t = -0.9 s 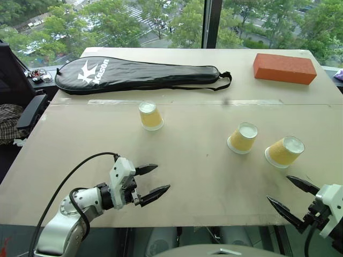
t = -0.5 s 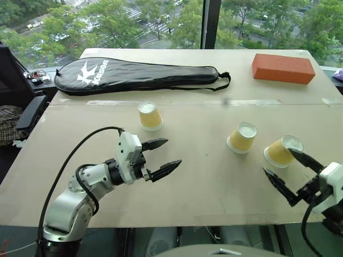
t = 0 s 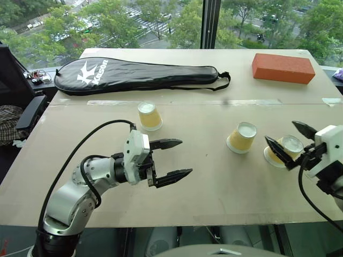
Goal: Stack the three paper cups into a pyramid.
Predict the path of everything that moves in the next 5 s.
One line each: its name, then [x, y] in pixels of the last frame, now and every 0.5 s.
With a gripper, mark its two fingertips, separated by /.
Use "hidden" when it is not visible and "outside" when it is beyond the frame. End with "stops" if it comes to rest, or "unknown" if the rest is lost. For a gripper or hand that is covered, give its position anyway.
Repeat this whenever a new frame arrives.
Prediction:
yellow paper cup: [151, 116] [151, 116] [151, 116] [151, 116] [151, 116] [151, 116] [151, 116] [179, 116] [201, 123] [217, 130] [217, 135]
yellow paper cup: [241, 138] [241, 138] [241, 138] [239, 136] [237, 130] [241, 131] stops
left gripper: [183, 141]/[193, 170] [183, 147]/[193, 176] [178, 152]/[189, 182] [173, 152]/[187, 179] [158, 144]/[174, 165] [125, 118]/[145, 128] [143, 108]/[157, 116] [178, 107]/[189, 116] [202, 115]/[211, 124] [219, 123]/[227, 133] [221, 123]/[227, 142]
right gripper: [292, 122]/[265, 136] [286, 122]/[261, 137] [250, 119]/[231, 133] [243, 119]/[230, 130] [240, 112]/[227, 128] [250, 114]/[237, 142] [267, 144]/[247, 169] [275, 152]/[250, 174] [283, 157]/[256, 176] [291, 160]/[262, 177] [300, 148]/[269, 162]

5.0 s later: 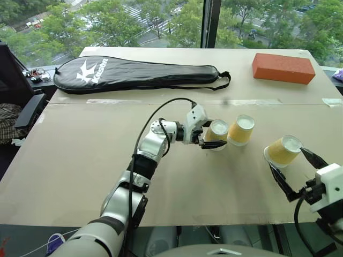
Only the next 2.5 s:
yellow paper cup: [284, 152] [286, 153] [268, 139] [250, 125] [236, 115] [238, 115]
left gripper: [221, 123]/[227, 142] [197, 135]/[200, 160] [186, 139]/[191, 164] [176, 143]/[183, 168] [168, 146]/[176, 171] [161, 145]/[172, 165]
right gripper: [300, 148]/[269, 162] [307, 143]/[278, 149] [284, 130]/[261, 138] [261, 117]/[244, 127] [242, 107]/[230, 118] [265, 120]/[250, 140]

